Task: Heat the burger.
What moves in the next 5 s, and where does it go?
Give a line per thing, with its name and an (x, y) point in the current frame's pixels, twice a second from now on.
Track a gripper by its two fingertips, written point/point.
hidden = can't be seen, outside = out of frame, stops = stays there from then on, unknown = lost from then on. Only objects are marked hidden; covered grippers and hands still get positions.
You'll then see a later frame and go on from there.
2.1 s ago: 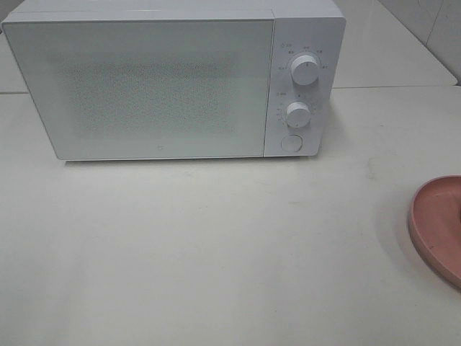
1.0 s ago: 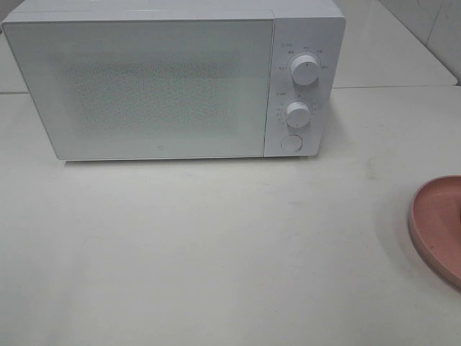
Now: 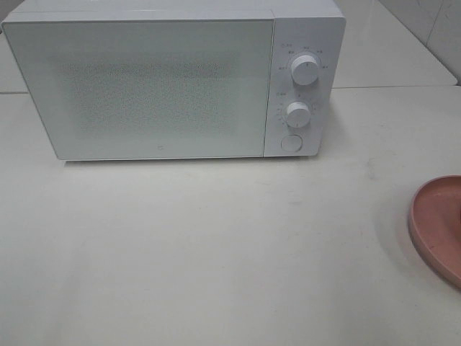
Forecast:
black robot gripper: outside outside (435, 81)/(443, 75) (413, 94)/(420, 87) (368, 111)/(375, 104) (327, 156)/(333, 150) (320, 175)/(326, 168) (331, 169)/(335, 161) (345, 174)/(345, 165) (346, 175)/(345, 167) (327, 177)/(327, 168)

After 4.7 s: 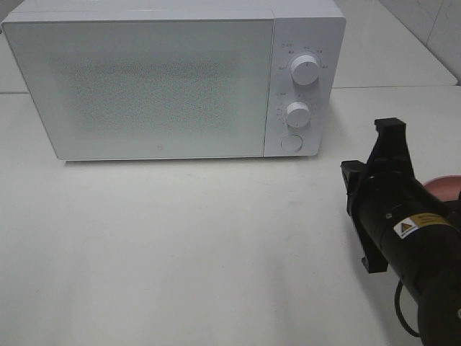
white microwave door: (148, 90) (148, 90) (148, 90) (148, 90) (148, 90) (148, 90) (148, 90) (147, 93) (139, 107) (111, 140) (88, 154)
black robot gripper: (345, 172)/(344, 164) (315, 180)/(315, 171) (299, 161)/(299, 154) (292, 155)/(292, 148) (290, 148)/(290, 141) stops

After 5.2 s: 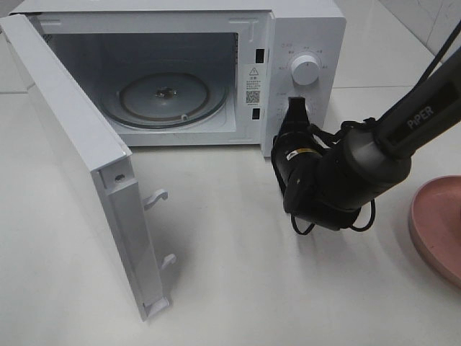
black robot gripper: (284, 147)/(284, 141) (293, 154)/(295, 145) (281, 172)/(286, 164) (264, 227)/(267, 218) (348, 240)/(355, 230) (396, 227)/(420, 226) (392, 230)/(418, 228) (388, 246)/(408, 238) (382, 254)/(405, 245) (401, 251)/(416, 243) (417, 248)/(425, 241)

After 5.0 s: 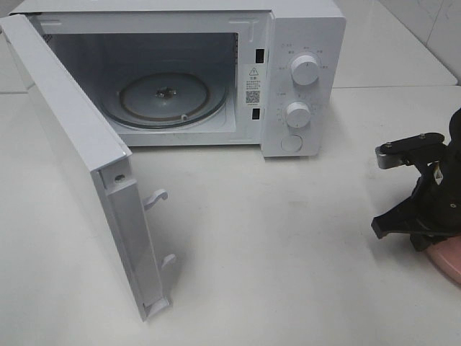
pink plate: (460, 229) (460, 219) (460, 208) (460, 197) (457, 190) (436, 185) (390, 185) (346, 185) (308, 188) (282, 187) (278, 180)
burger: hidden hidden hidden hidden hidden (448, 144) (389, 145) (333, 147) (287, 151) (255, 152) (248, 148)
black robot gripper: (417, 248)/(425, 241) (429, 246)/(436, 239) (435, 243)/(442, 236) (432, 236)/(440, 228) (432, 230)/(441, 222) (420, 227)/(428, 219) (396, 226)/(402, 217) (371, 226)/(376, 216) (343, 227)/(348, 217) (325, 224)/(330, 214) (324, 214)/(329, 204)

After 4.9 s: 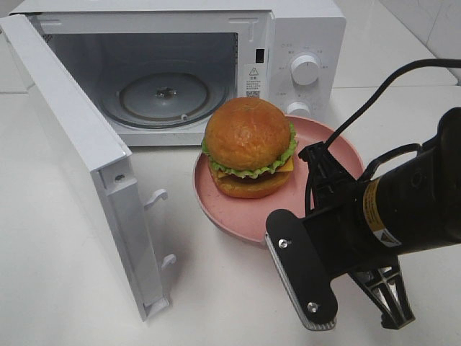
pink plate: (279, 180) (273, 180) (266, 180) (246, 171) (222, 159) (198, 148) (180, 139) (174, 128) (166, 121) (159, 114) (154, 106)
burger: (249, 147) (242, 150) (235, 153) (216, 144) (193, 132) (172, 122) (156, 116) (153, 108) (145, 98) (137, 88) (134, 79)
black robot gripper: (324, 215)/(329, 205) (322, 212)/(328, 201) (321, 208)/(326, 198) (298, 197)/(303, 187) (271, 183)/(275, 173) (243, 169)/(247, 160) (219, 156)/(223, 147) (207, 144)/(212, 135) (196, 139)/(200, 130) (184, 133)/(188, 125) (175, 126)/(179, 117)

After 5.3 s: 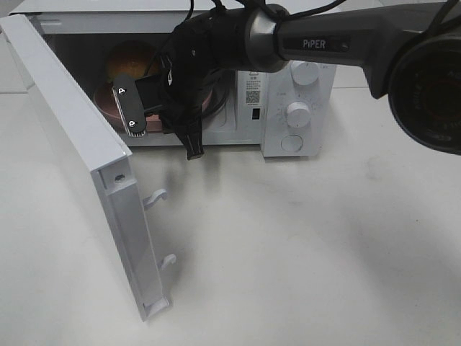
black robot gripper: (172, 120)/(175, 112) (166, 130)/(169, 110) (187, 135)/(191, 117) (208, 141)/(213, 123) (228, 147)/(236, 130) (250, 151)/(262, 139) (300, 186)/(313, 175) outside outside outside outside

